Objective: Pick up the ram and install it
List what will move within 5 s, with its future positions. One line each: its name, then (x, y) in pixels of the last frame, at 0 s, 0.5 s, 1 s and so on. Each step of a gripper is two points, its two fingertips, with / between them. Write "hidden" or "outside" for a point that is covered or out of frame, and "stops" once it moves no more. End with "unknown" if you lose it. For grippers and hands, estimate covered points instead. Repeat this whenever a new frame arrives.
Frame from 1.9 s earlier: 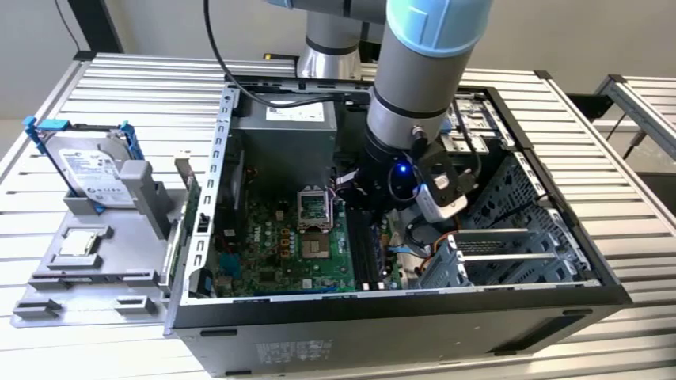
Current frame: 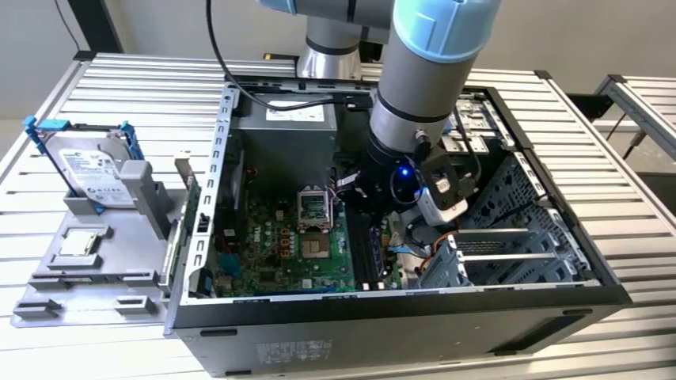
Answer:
black robot gripper: (372, 231)/(378, 231) (372, 231)/(378, 231) (372, 231)/(378, 231) (371, 232)/(377, 232) (371, 233)/(377, 233) (371, 233)/(377, 233) (371, 233)/(377, 233) (370, 230)/(379, 230) (369, 224)/(383, 224) (370, 218)/(386, 218) (373, 218)/(382, 218)

